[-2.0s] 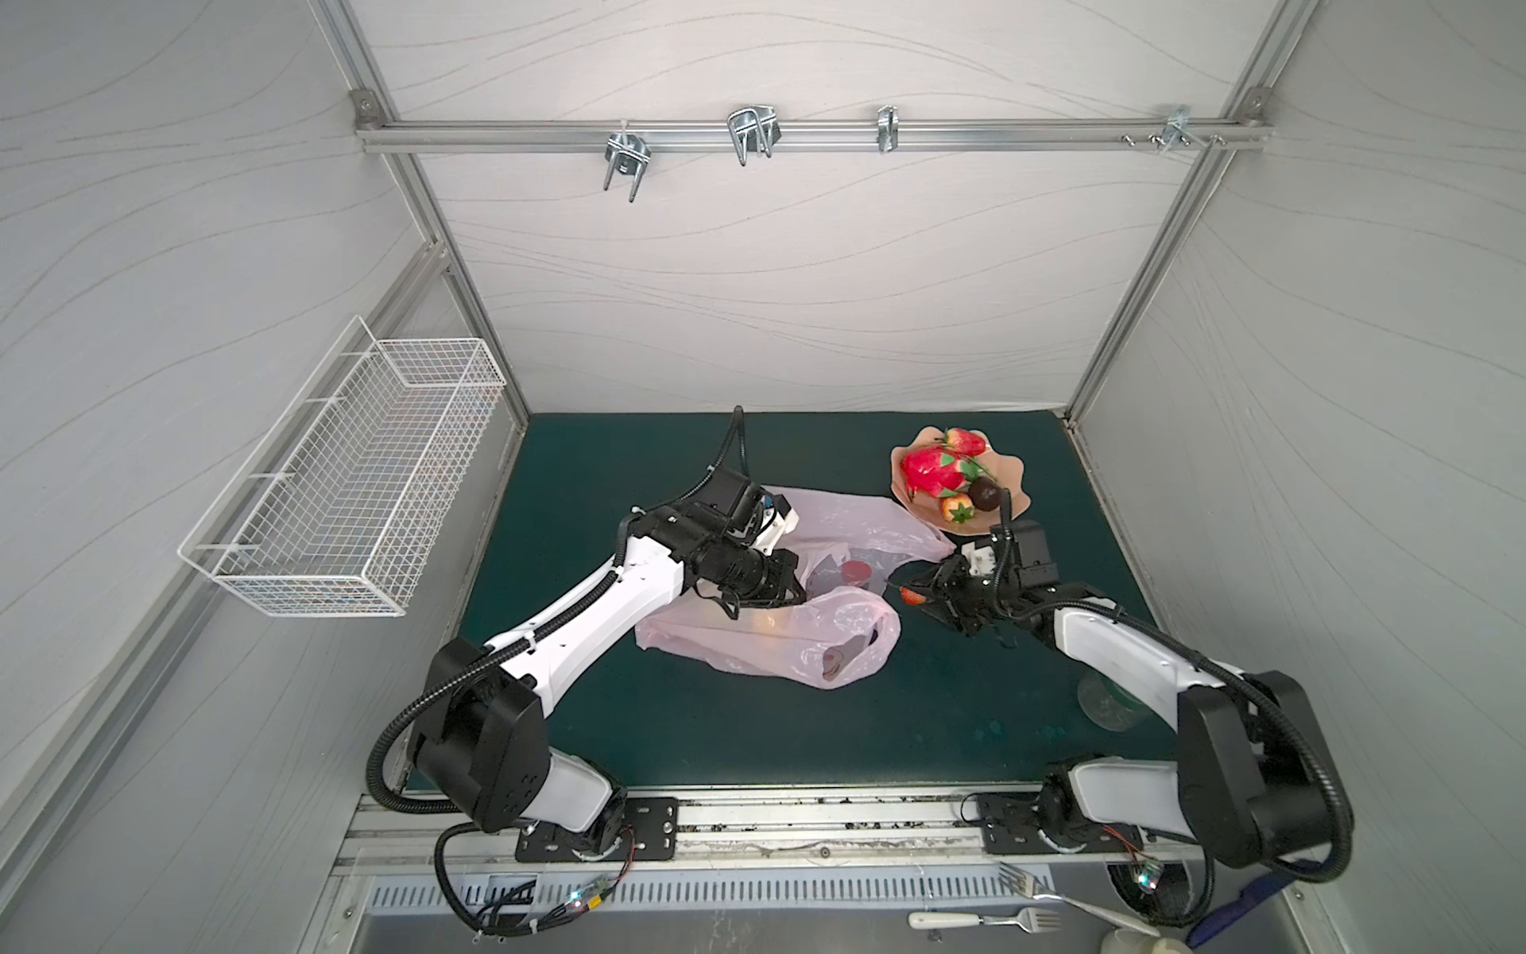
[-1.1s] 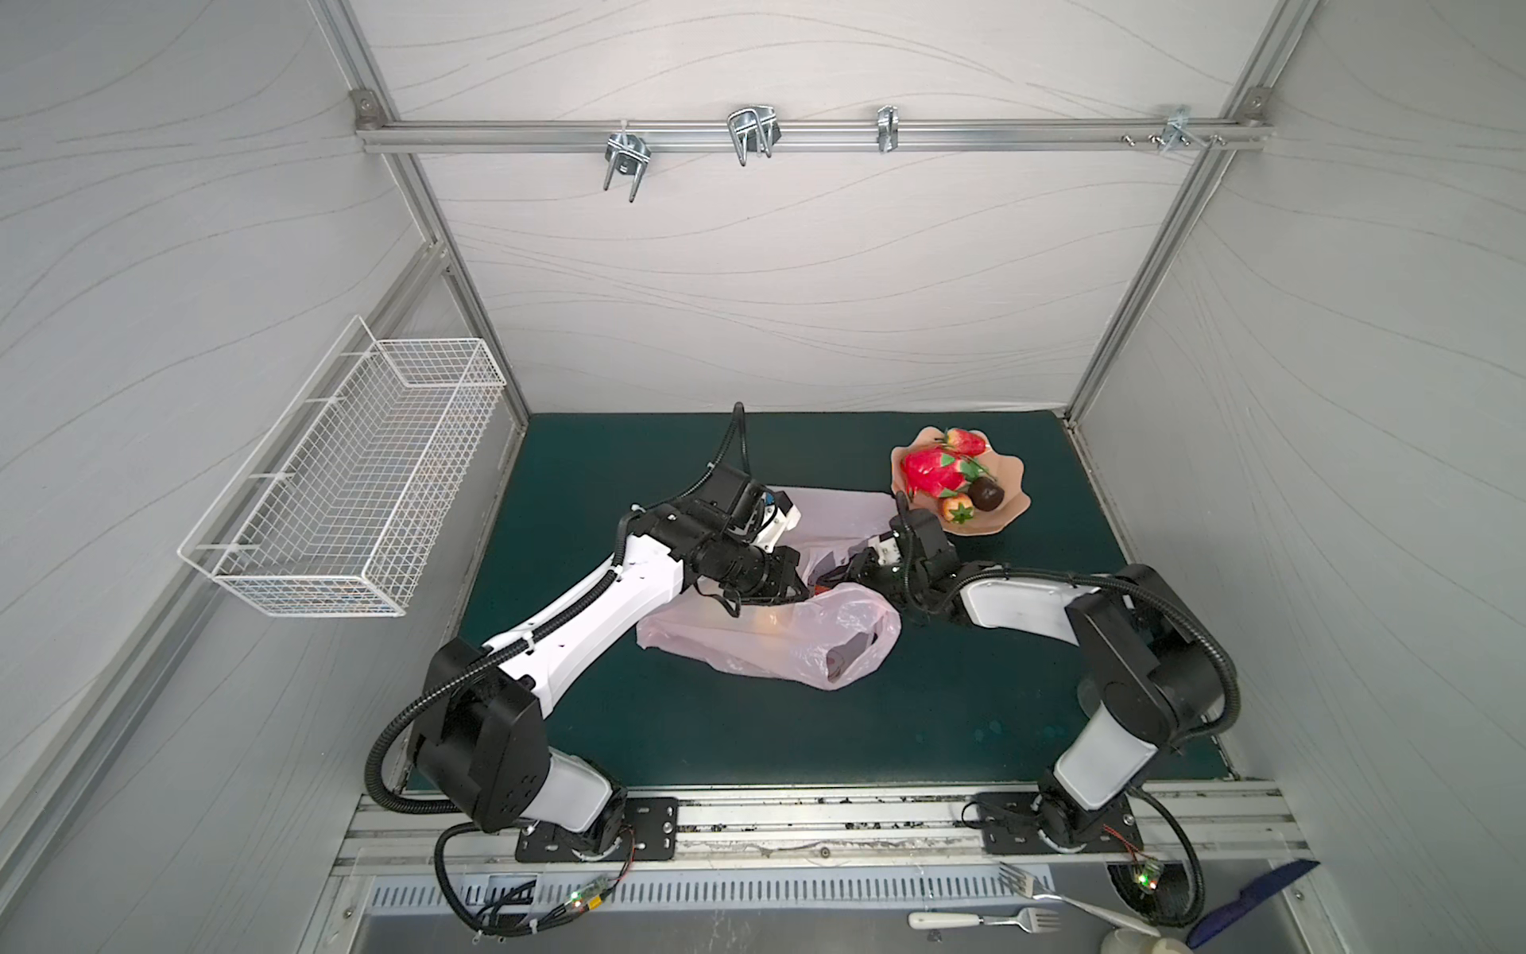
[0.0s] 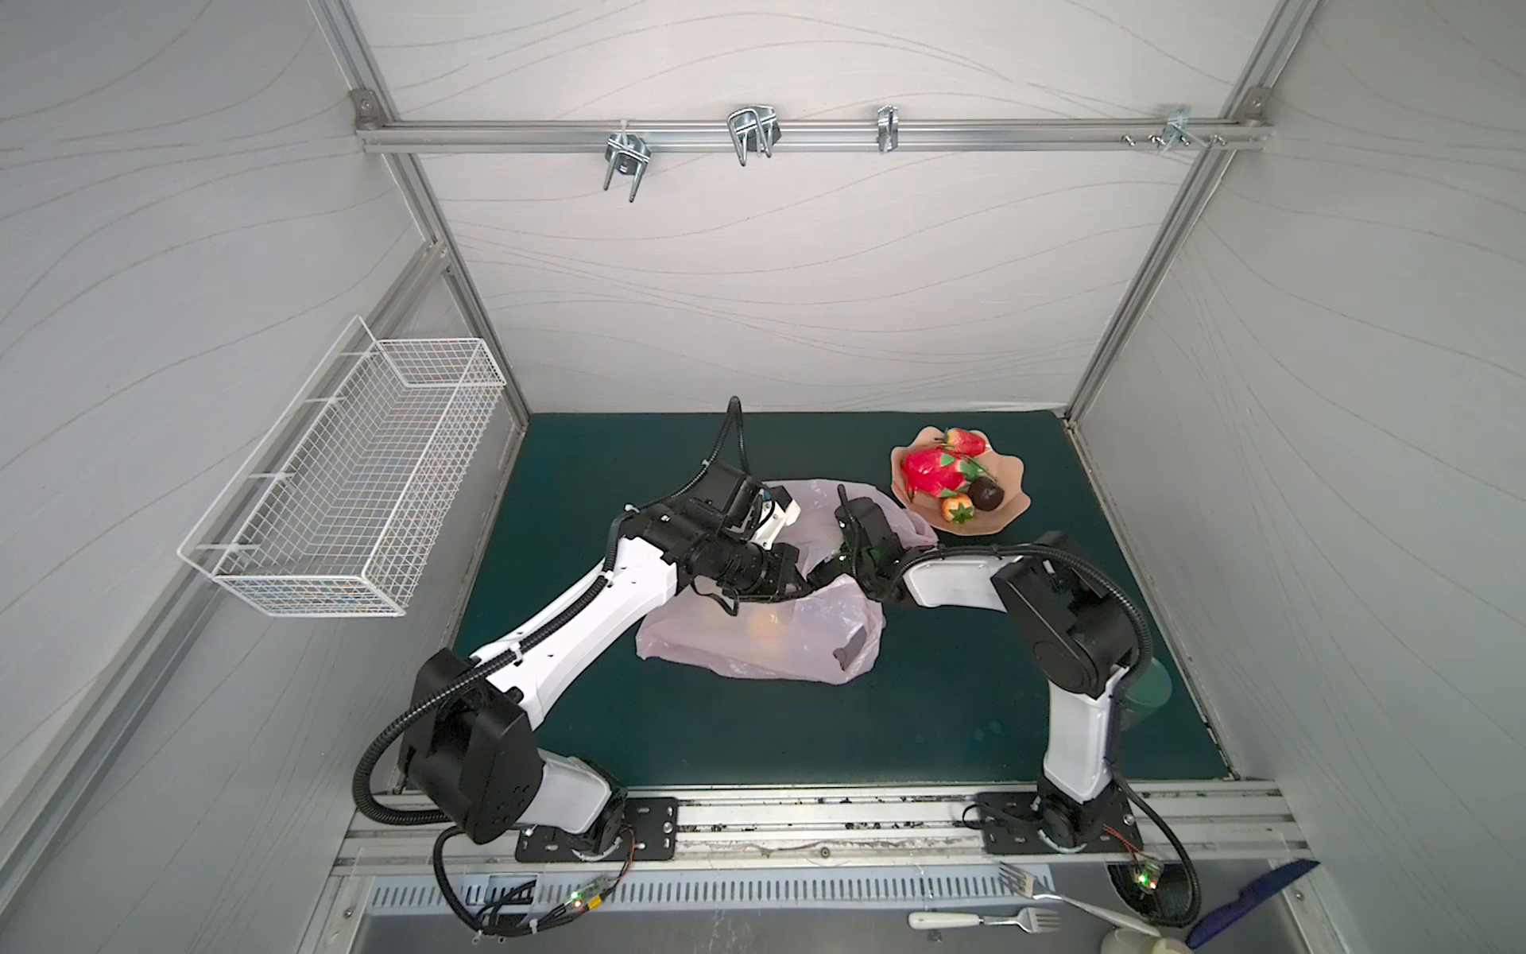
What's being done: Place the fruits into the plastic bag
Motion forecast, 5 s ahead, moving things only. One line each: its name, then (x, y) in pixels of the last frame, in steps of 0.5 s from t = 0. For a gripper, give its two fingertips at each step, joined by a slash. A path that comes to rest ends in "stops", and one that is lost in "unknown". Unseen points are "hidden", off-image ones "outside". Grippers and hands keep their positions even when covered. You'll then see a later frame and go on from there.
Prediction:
robot's right gripper: (759, 575)/(777, 604) (773, 572)/(797, 611) (809, 575)/(835, 618) (855, 565)/(880, 609) (913, 564)/(936, 612) (939, 543)/(969, 588) (956, 502)/(997, 535) (962, 491)/(1004, 513) (955, 492)/(992, 507) (945, 501)/(981, 512) (938, 505)/(971, 514)

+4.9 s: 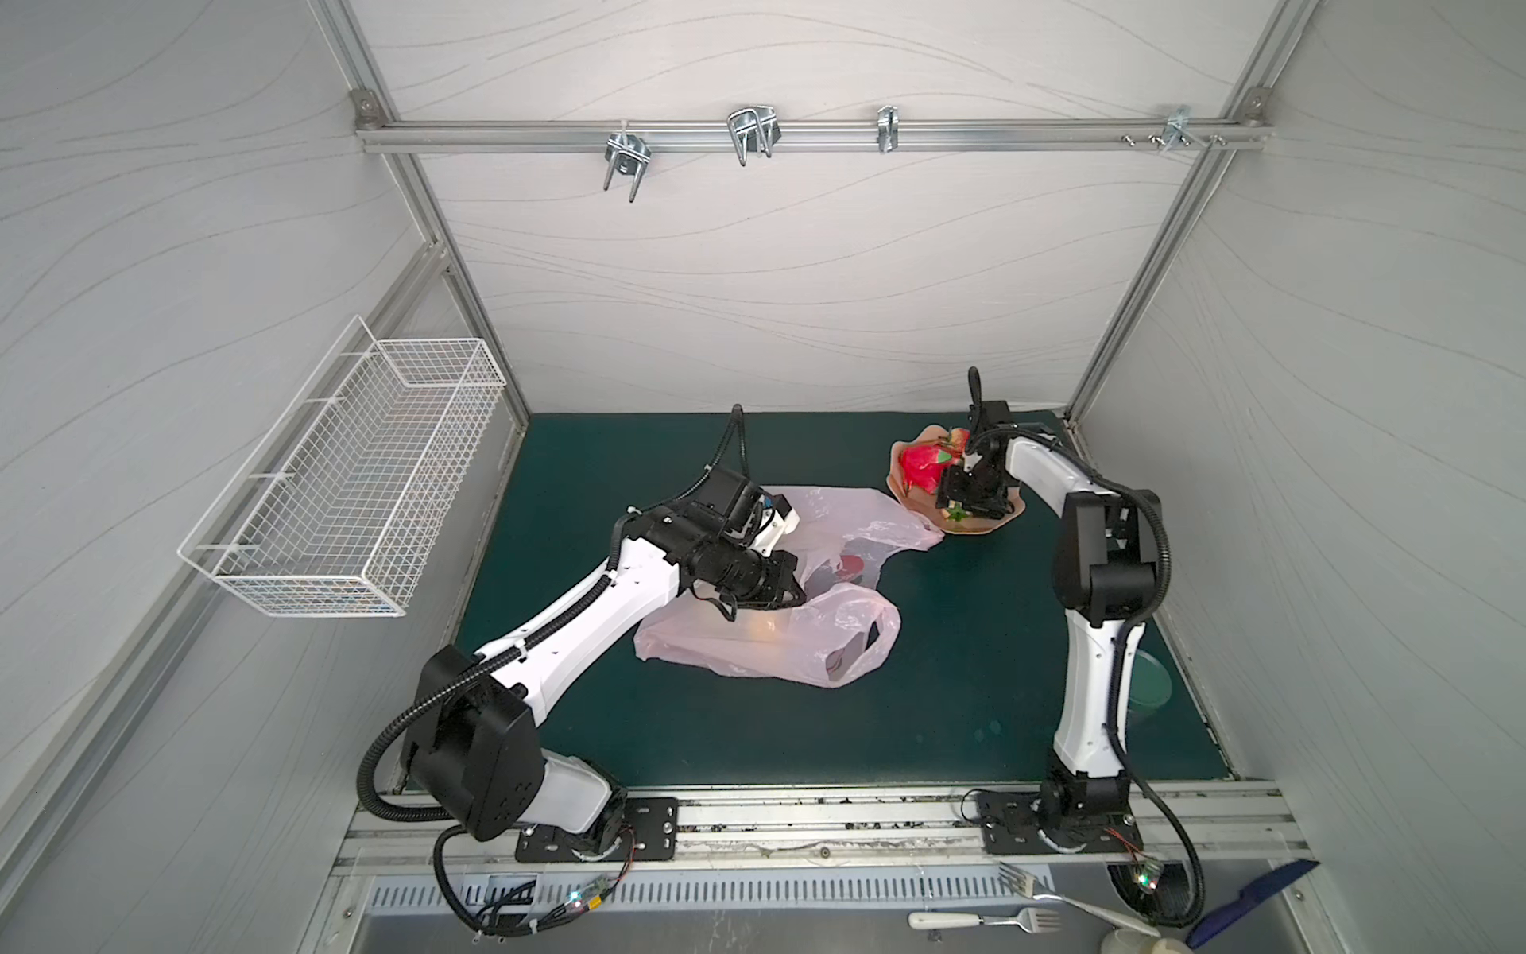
strawberry with green leaves: (956, 506) (961, 505) (966, 504) (973, 501) (977, 511) (972, 552) (956, 604) (930, 598) (901, 606) hidden hidden
robot's right gripper: (937, 505)/(972, 514) (942, 507)/(968, 513) (949, 504)/(976, 511) (960, 502)/(988, 511) (964, 496)/(991, 507) (963, 547)/(987, 564) (945, 605)/(962, 628) (913, 589)/(925, 613) (857, 596)/(868, 620) (806, 589)/(817, 611) (769, 581)/(780, 604)

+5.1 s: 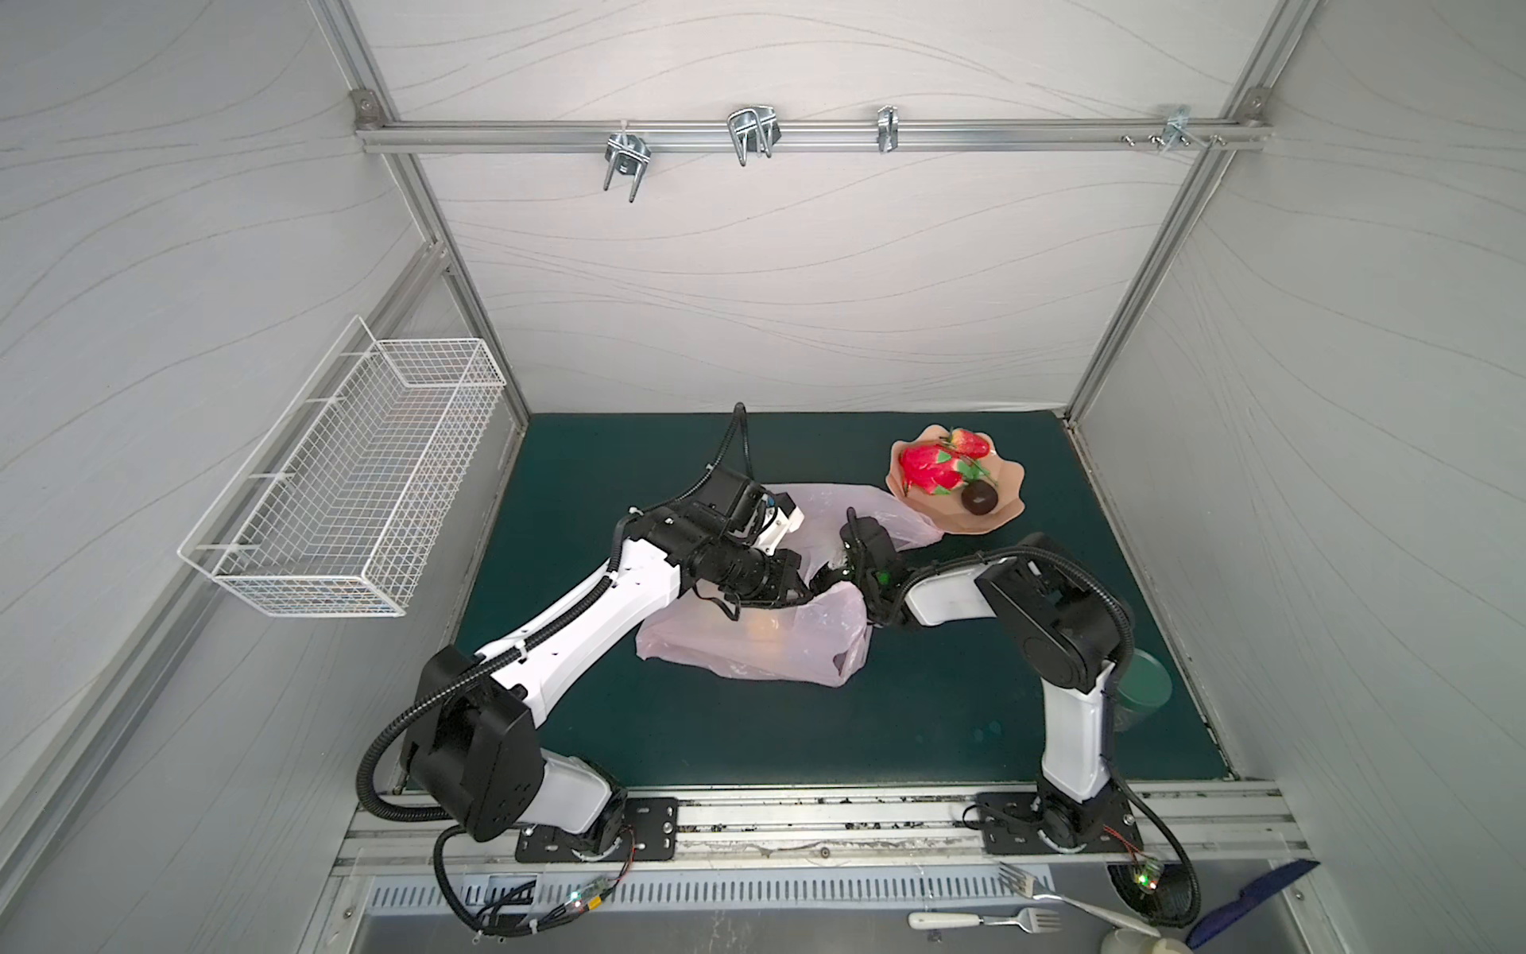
robot's right gripper: (766, 582)/(778, 605) (770, 580)/(793, 618) (795, 589)/(824, 630) (850, 577)/(882, 617) (925, 512)/(968, 544) (927, 482)/(978, 478) (918, 476)/(963, 456) (910, 474)/(950, 449) (909, 474)/(946, 447) (921, 484)/(955, 464) (930, 516)/(961, 498)

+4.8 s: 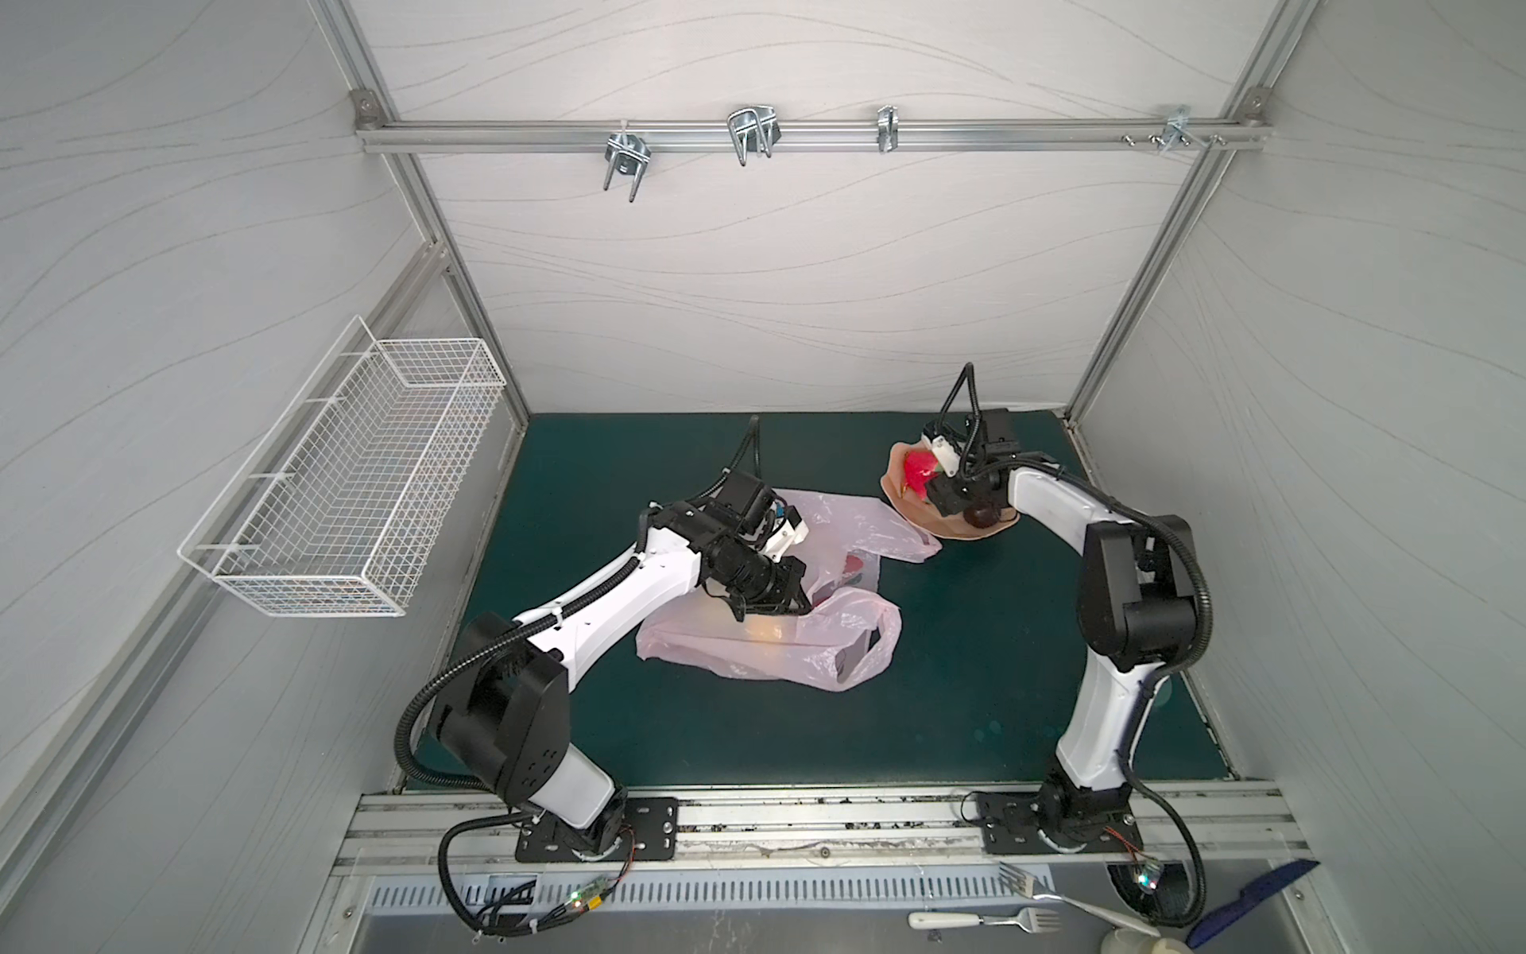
dragon fruit: (932, 475) (938, 479) (942, 482) (945, 484) (947, 484) (949, 485) (958, 491) (966, 502) stops
dark round fruit: (980, 510) (964, 522) (947, 521) (938, 518) (940, 518) (946, 521) (955, 526) (966, 536) stops

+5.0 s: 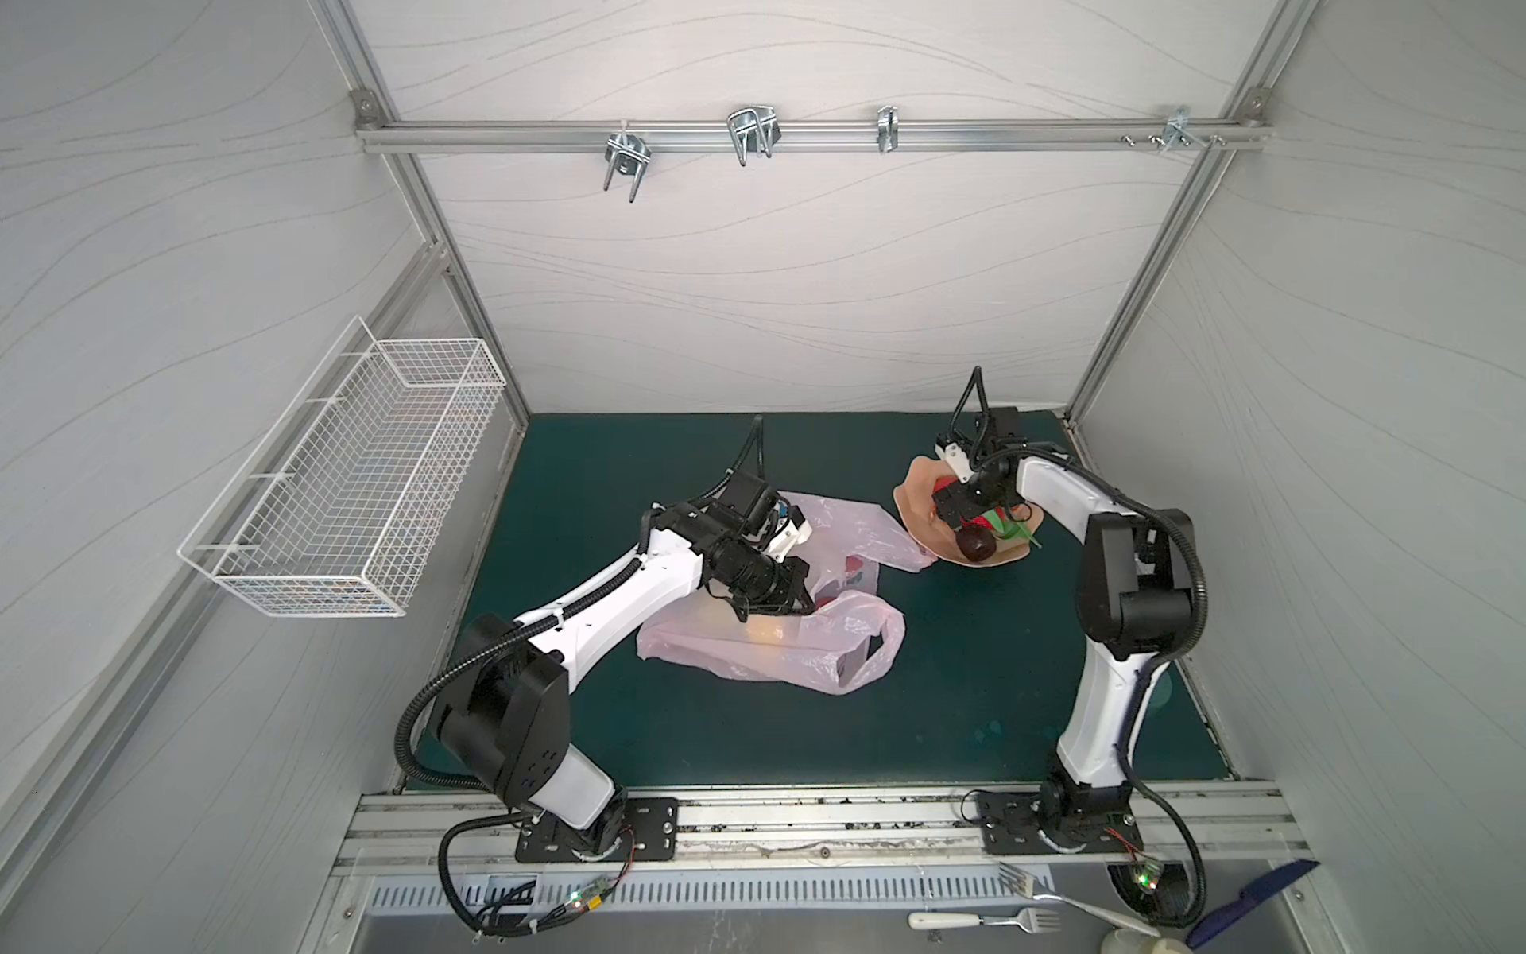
dragon fruit: (970, 506) (974, 495) (983, 471) (979, 448) (955, 537) (927, 582) (897, 608) (869, 598) (844, 589) (828, 602) (819, 622)
robot's right gripper: (942, 513)/(984, 492) (943, 499)/(988, 486) (954, 474)/(1000, 467) (964, 423)/(1008, 422) (938, 527)/(969, 529) (913, 581)/(942, 585) (871, 599)/(902, 600) (845, 583)/(876, 588) (825, 550)/(856, 570) (797, 571)/(830, 598) (805, 595)/(840, 619)

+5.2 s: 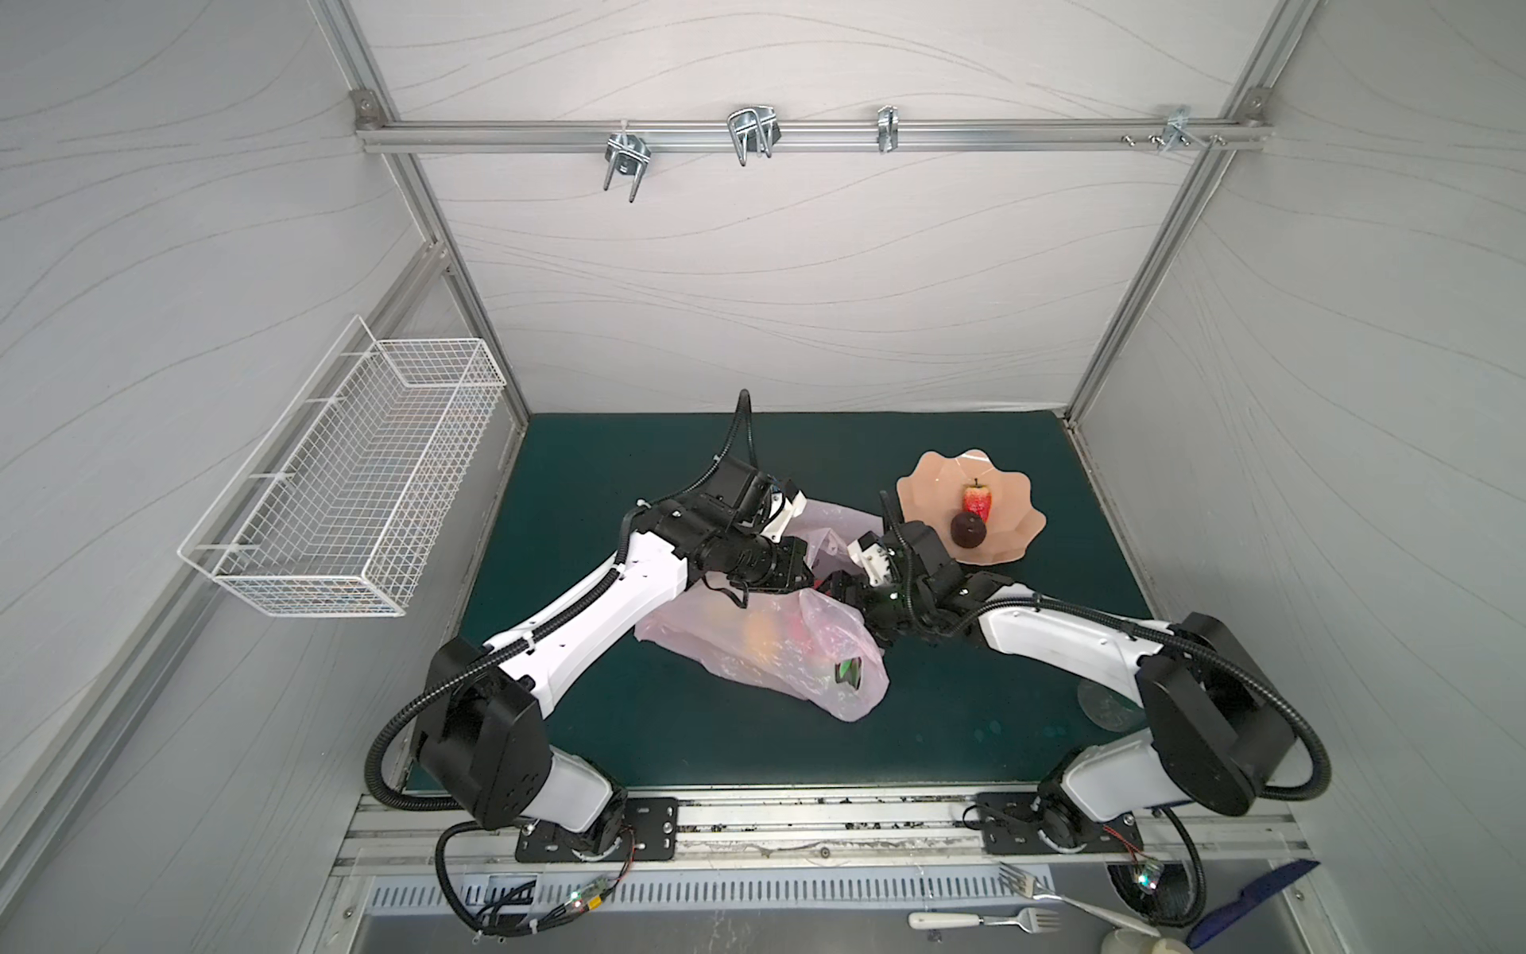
dragon fruit: (818, 630) (830, 646) (807, 624) (780, 617) (767, 616) stops
yellow fruit: (761, 642) (765, 646) (758, 648) (742, 644) (726, 647) (715, 653) stops
robot's right gripper: (801, 608)/(836, 630) (806, 634)/(841, 649) (789, 599)/(823, 622) (756, 575)/(784, 607) (754, 571)/(784, 606) (769, 563)/(799, 598) (827, 565)/(862, 597) (891, 555)/(937, 582) (937, 547)/(990, 560) (948, 538)/(996, 544) (950, 521)/(988, 526)

